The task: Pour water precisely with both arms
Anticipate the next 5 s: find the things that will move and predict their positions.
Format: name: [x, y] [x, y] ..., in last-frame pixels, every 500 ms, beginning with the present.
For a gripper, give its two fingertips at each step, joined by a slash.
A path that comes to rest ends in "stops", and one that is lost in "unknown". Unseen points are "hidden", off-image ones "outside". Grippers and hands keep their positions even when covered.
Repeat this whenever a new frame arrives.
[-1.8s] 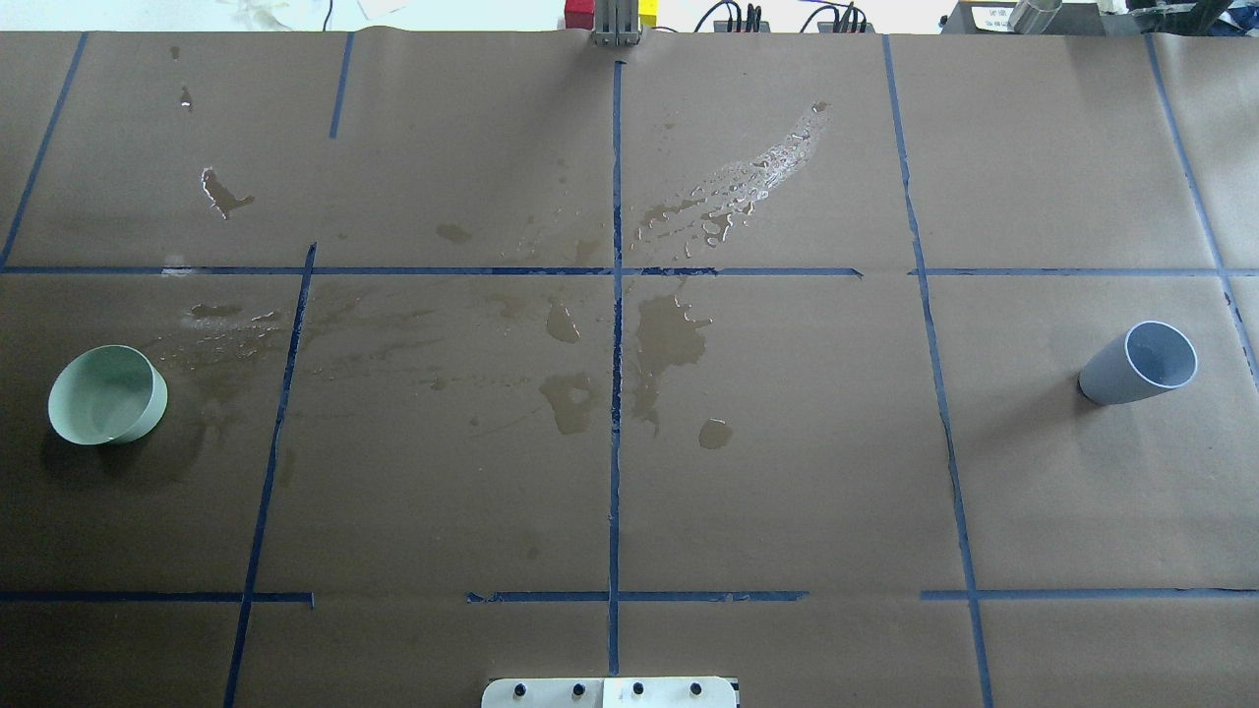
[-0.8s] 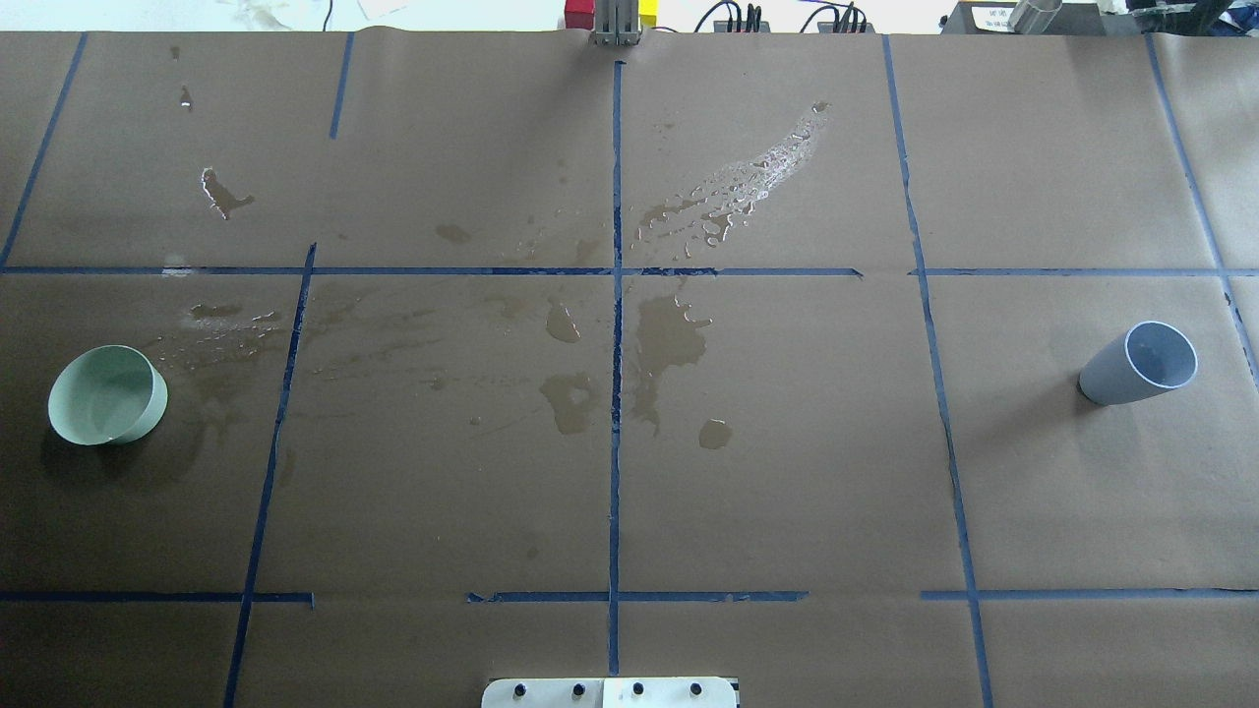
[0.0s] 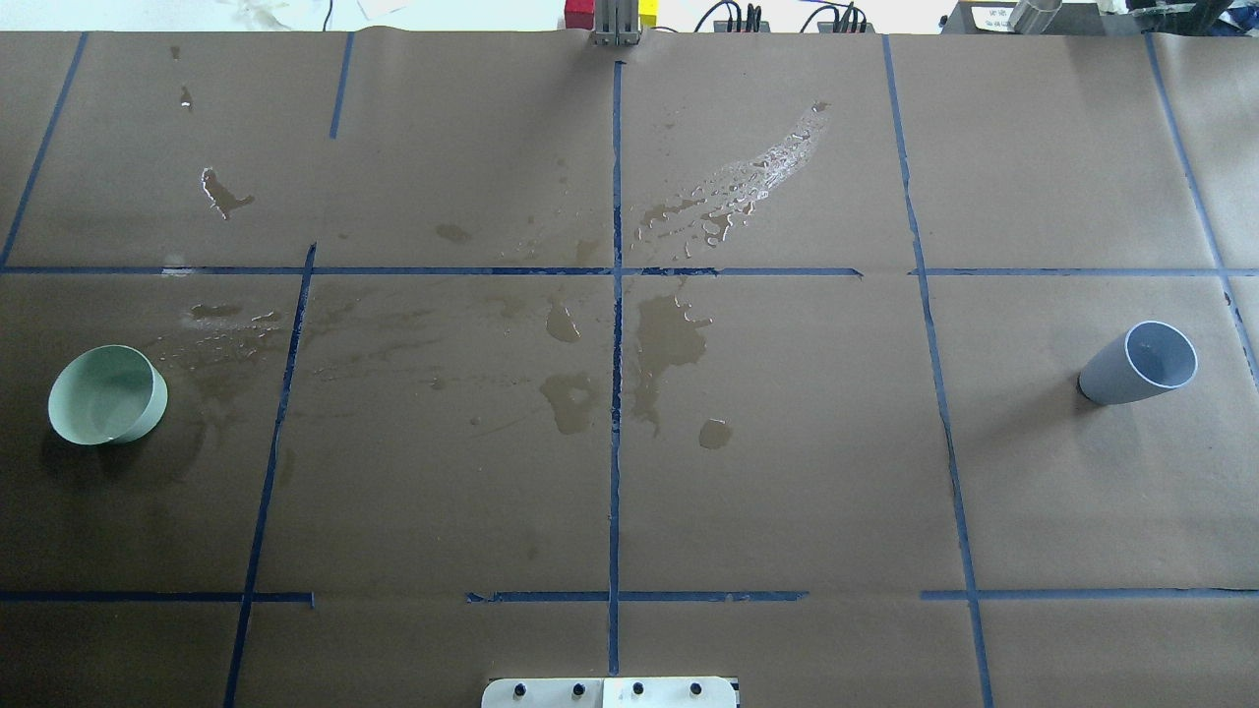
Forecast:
pale green bowl: [108, 395] [108, 395] [109, 397] [113, 402] [127, 399] [195, 354] [335, 290] [457, 316] [578, 342] [627, 354] [626, 356]
robot's left gripper: outside outside/[33, 343] [26, 393]/[93, 398] [53, 402]/[95, 406] [96, 403]/[98, 404] [183, 341]/[185, 341] [333, 300]/[336, 300] [507, 354]/[509, 354] [573, 372]/[575, 371] [582, 369]/[586, 368] [526, 348]/[575, 338]

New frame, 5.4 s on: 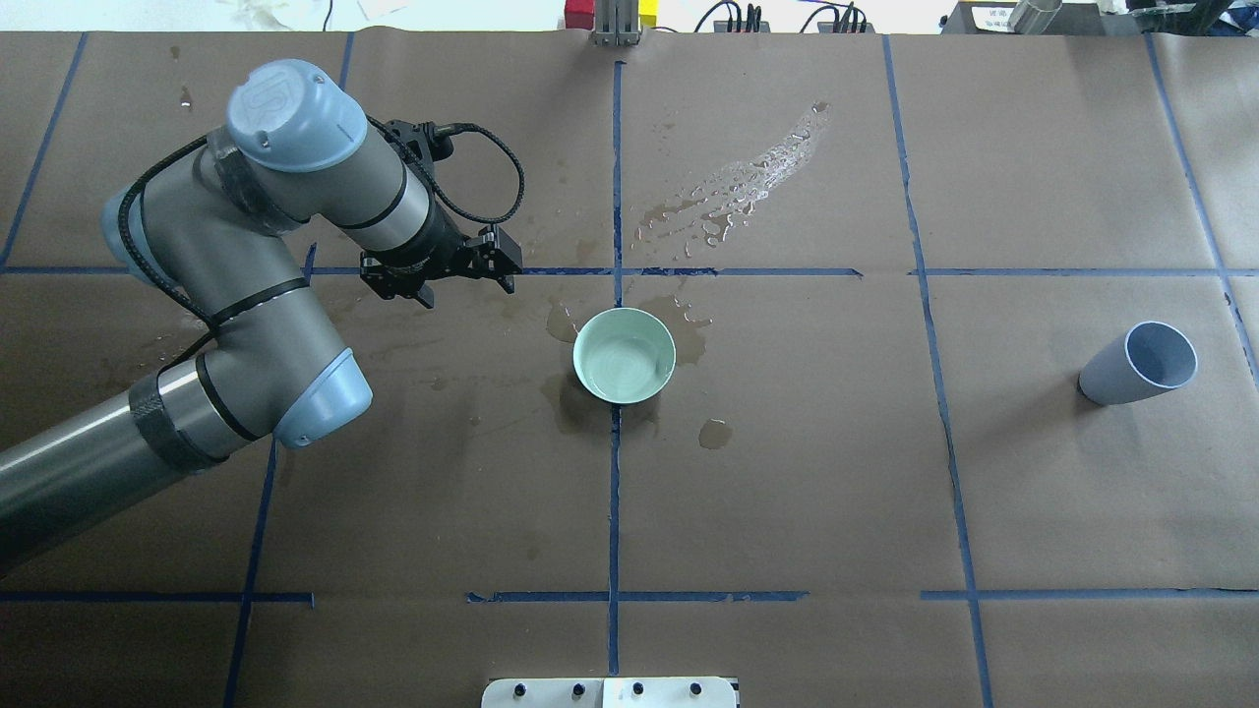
robot's right gripper: outside outside [1231, 311]/outside [1161, 352]/[1237, 347] [1142, 399]/[1215, 391] [1121, 409]/[1192, 399] [1101, 397]/[1172, 388] [1092, 380]/[1163, 372] [1085, 368]/[1157, 361] [1083, 364]/[1150, 357] [1087, 354]/[1148, 347]

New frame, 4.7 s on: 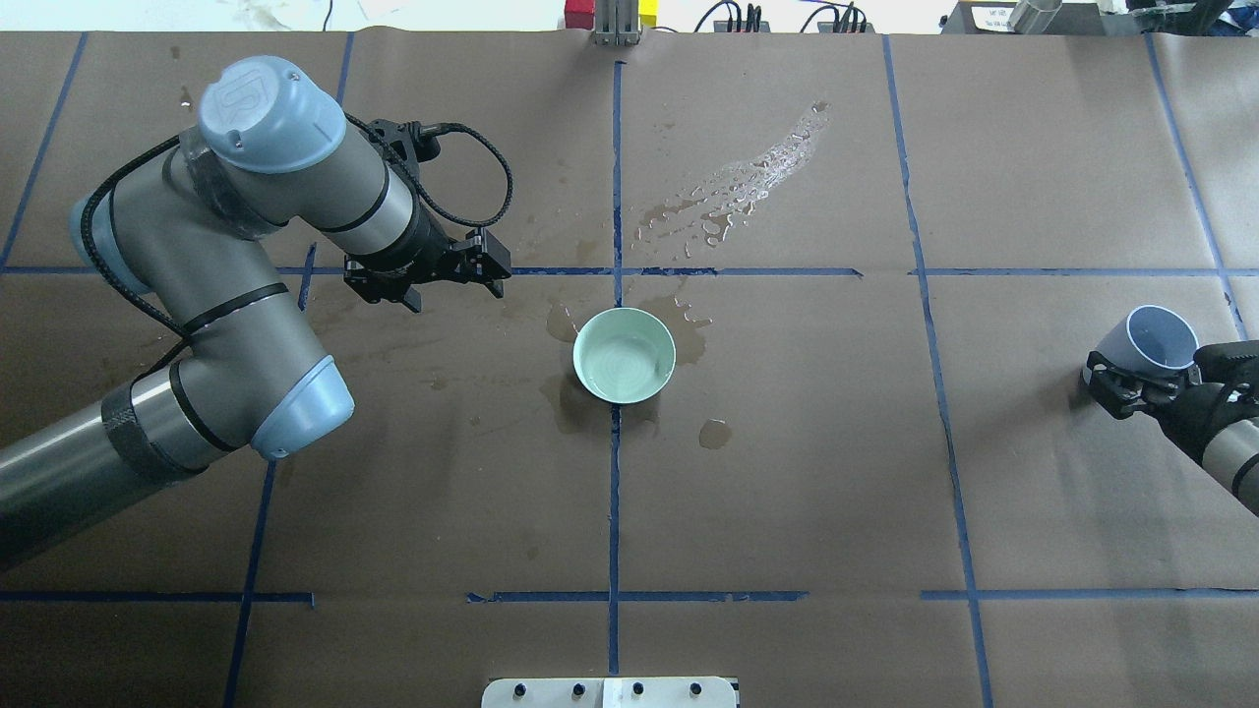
tall blue cup: [1143, 350] [1137, 336] [1110, 315] [1039, 292] [888, 265] [756, 276] [714, 293] [707, 291] stops
robot's right gripper: [1086, 360]/[1146, 354] [1081, 347]/[1141, 339] [1029, 324]/[1091, 303] [920, 291]/[980, 268] [818, 269]/[881, 244] [716, 302]/[776, 272] [698, 321]/[753, 289] [702, 317]/[744, 274] [700, 310]/[733, 264] [699, 307]/[724, 259] [694, 305]/[717, 256]

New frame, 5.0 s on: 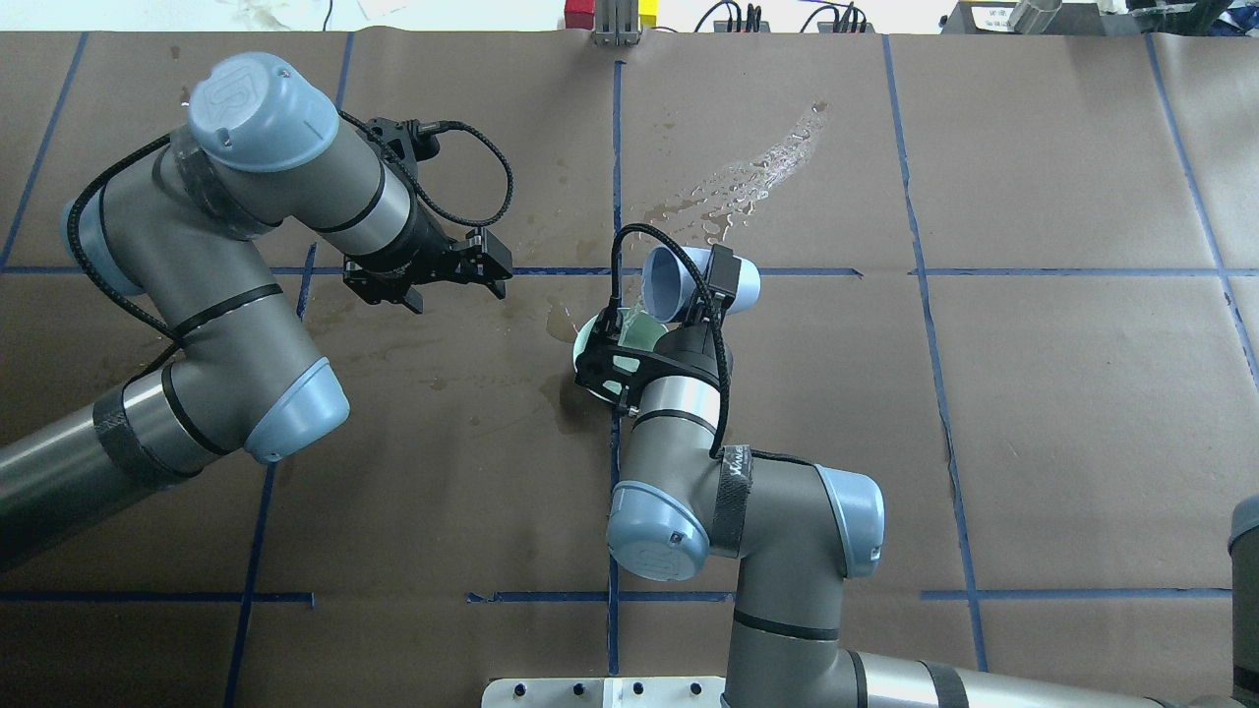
tall blue cup: [700, 283] [700, 283] [700, 283] [700, 283] [696, 281] [687, 276] [677, 268] [731, 266] [802, 269] [915, 281] [1015, 286]
robot's right gripper: [694, 305]/[717, 256] [694, 305]/[717, 256] [695, 305]/[717, 256] [694, 306]/[716, 256] [690, 304]/[715, 255] [676, 298]/[712, 251] [661, 296]/[715, 259] [688, 290]/[755, 265] [761, 289]/[831, 277] [868, 303]/[936, 295] [966, 297]/[1034, 292]

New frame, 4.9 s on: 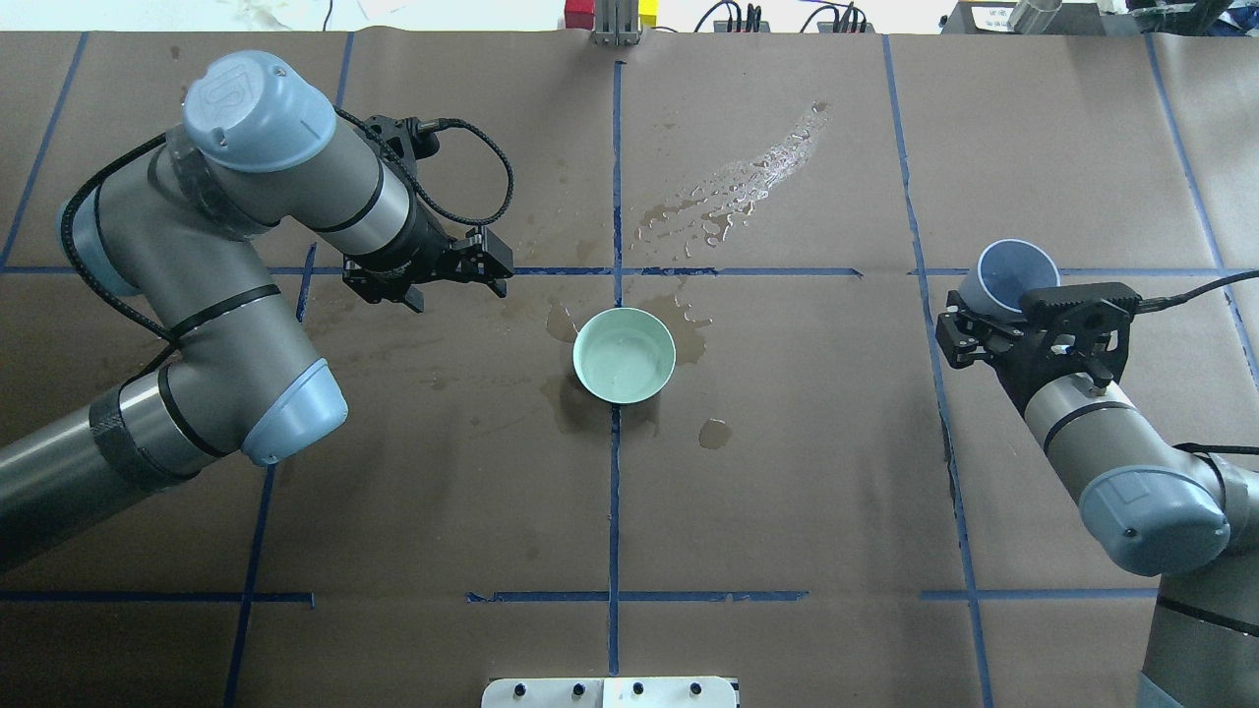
tall blue cup: [1005, 287] [1046, 282] [1087, 277] [1124, 300] [1121, 308] [1120, 311] stops
robot's right gripper: [949, 300]/[1017, 294] [1004, 289]/[1070, 285] [1046, 293]/[1112, 290] [1069, 310]/[1130, 307] [1066, 317]/[1127, 313] [1061, 320]/[1127, 315] [1060, 323]/[1133, 318] [1077, 327]/[1149, 322] [1080, 339]/[1150, 333] [1108, 369]/[1175, 361] [1150, 399]/[1213, 389]

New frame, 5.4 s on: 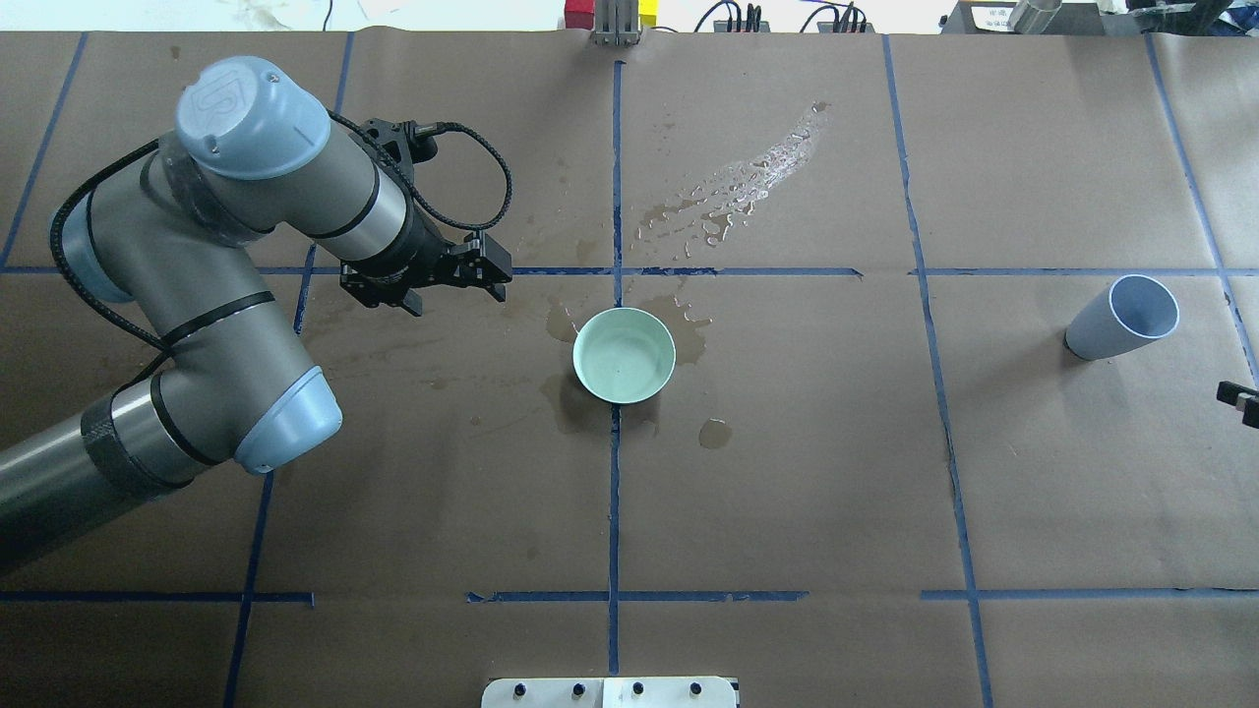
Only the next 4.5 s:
pale green bowl: [626, 356] [626, 356] [626, 356] [626, 356] [626, 356] [626, 356] [625, 353] [623, 342] [622, 331] [522, 268]
robot's left gripper: [423, 309]/[499, 295] [428, 310]/[503, 297] [449, 322]/[524, 307] [493, 338]/[568, 321] [526, 357]/[599, 340] [537, 372]/[607, 357] [560, 379]/[603, 369] [582, 374]/[583, 373] [574, 347]/[576, 347] [484, 285]/[486, 284]
robot's right gripper: [1214, 389]/outside outside outside outside outside stops

